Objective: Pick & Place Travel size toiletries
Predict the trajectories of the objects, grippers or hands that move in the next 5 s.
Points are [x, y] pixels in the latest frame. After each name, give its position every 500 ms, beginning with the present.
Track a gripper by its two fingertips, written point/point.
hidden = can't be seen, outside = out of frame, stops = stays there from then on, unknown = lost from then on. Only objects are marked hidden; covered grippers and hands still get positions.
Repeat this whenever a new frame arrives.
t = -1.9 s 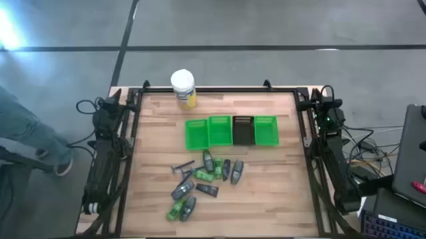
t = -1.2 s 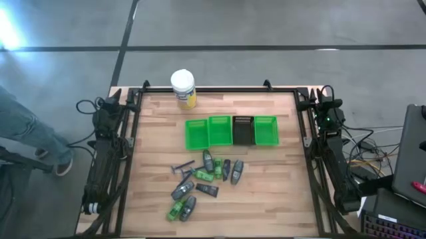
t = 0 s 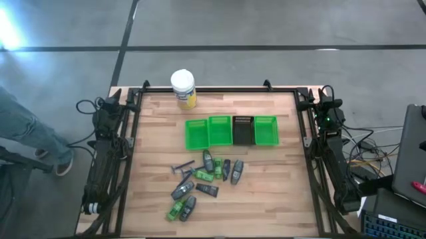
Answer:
gray toiletry bottle: [237, 172] [237, 172] [237, 172] [237, 172] [237, 172] [237, 172] [237, 172] [237, 172] [237, 172] [239, 174] [238, 159]
robot's right gripper: [310, 89]/[318, 89] [292, 96]/[293, 97] [285, 108]/[283, 107] [264, 122]/[263, 122] [246, 129]/[245, 128] [250, 162]/[258, 159] [236, 164]/[250, 163] [232, 167]/[246, 169] [233, 168]/[244, 171] [234, 169]/[242, 170] [233, 155]/[241, 155]

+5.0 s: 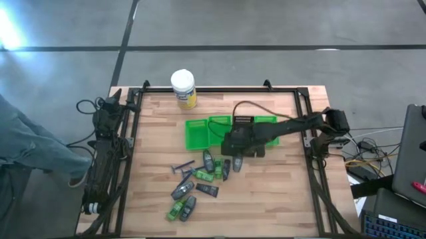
gray toiletry bottle: [238, 159] [255, 142] [269, 128] [269, 131] stops
robot's right gripper: [233, 155]/[241, 155] [262, 123]/[270, 123] [262, 127]/[270, 126] [261, 125]/[272, 123] [237, 139]/[248, 135] [216, 153]/[226, 148] [204, 160]/[217, 153] [202, 164]/[214, 158] [207, 167]/[217, 162] [208, 165]/[214, 160] [209, 164]/[214, 158]

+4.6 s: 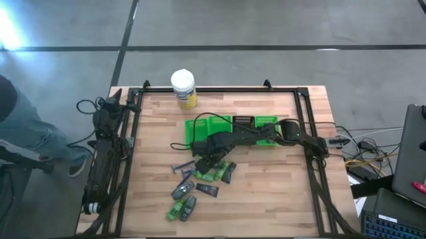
gray toiletry bottle: [212, 159] hidden hidden [262, 131] stops
robot's left gripper: [123, 90]/[134, 91] [124, 91]/[133, 91] [124, 91]/[134, 91] [123, 91]/[134, 91] [124, 91]/[133, 90] [125, 81]/[134, 82] [152, 95]/[158, 101] [165, 137]/[168, 148] [166, 149]/[171, 160] [174, 151]/[178, 164] [177, 163]/[178, 174]
robot's right gripper: [208, 165]/[214, 160] [209, 163]/[214, 157] [239, 140]/[247, 136] [259, 135]/[267, 134] [256, 135]/[267, 134] [251, 128]/[265, 125] [249, 126]/[262, 123] [249, 130]/[259, 125] stops

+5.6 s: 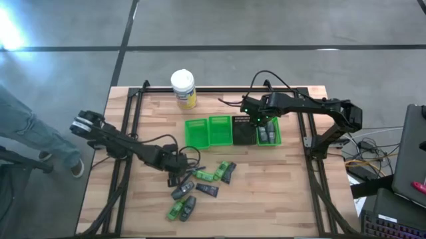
blue disposable razor: [184, 165] [184, 165] [178, 156] [190, 146] [201, 138] [209, 140] [212, 139] [214, 138] [217, 136] [219, 133] [226, 131]
robot's left gripper: [180, 164]/[181, 171] [177, 164]/[177, 165] [176, 155]/[176, 156] [185, 139]/[184, 140] [199, 133]/[199, 134] [207, 134]/[206, 135] [209, 134]/[208, 135] [210, 132]/[209, 133] [210, 131]/[209, 133] [204, 124]/[203, 131] [183, 124]/[186, 132]
robot's right gripper: [249, 130]/[258, 123] [250, 131]/[257, 125] [238, 137]/[244, 131] [221, 137]/[226, 134] [211, 137]/[215, 135] [211, 141]/[214, 139] [211, 142]/[213, 140] [211, 142]/[213, 141] [212, 141]/[212, 141] [215, 136]/[216, 136] [223, 135]/[225, 135]

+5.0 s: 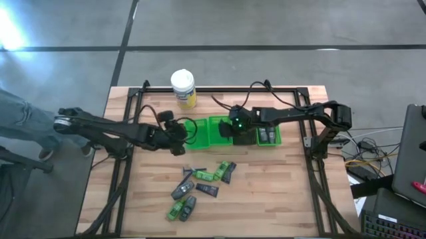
blue disposable razor: [226, 131] [218, 131] stops
robot's left gripper: [183, 124]/[186, 132] [179, 129]/[182, 137] [170, 141]/[172, 149] [183, 163]/[181, 171] [194, 167]/[191, 173] [202, 166]/[200, 170] [203, 163]/[202, 165] [200, 163]/[199, 168] [198, 162]/[196, 169] [197, 164]/[197, 166] [198, 154]/[197, 154]
robot's right gripper: [223, 135]/[225, 135] [217, 133]/[219, 133] [217, 131]/[223, 129] [225, 141]/[233, 136] [225, 148]/[232, 143] [227, 153]/[234, 147] [230, 155]/[236, 149] [229, 154]/[236, 149] [230, 154]/[236, 149] [229, 153]/[236, 148] [228, 151]/[233, 146]

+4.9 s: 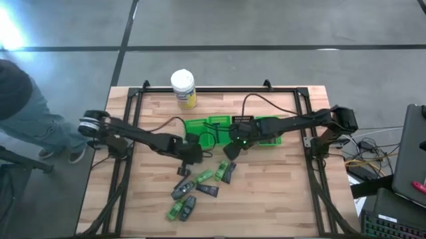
blue disposable razor: hidden [197, 145] [206, 143] [210, 144] [211, 143] [213, 141] [217, 136] [220, 134] stops
robot's left gripper: [198, 157]/[198, 158] [199, 145]/[199, 146] [208, 144]/[208, 145] [213, 145]/[213, 146] [215, 144]/[215, 145] [216, 144]/[215, 144] [214, 136]/[212, 142] [189, 133]/[191, 142] [182, 143]/[183, 152] [176, 163]/[176, 171] [183, 159]/[186, 166]
robot's right gripper: [229, 151]/[234, 146] [216, 134]/[220, 133] [208, 126]/[211, 126] [207, 135]/[209, 134] [207, 135]/[208, 134] [207, 134]/[207, 134] [210, 130]/[210, 129] [220, 127]/[221, 126] [220, 126]/[221, 126] [222, 126]/[227, 123] [238, 133]/[245, 124]

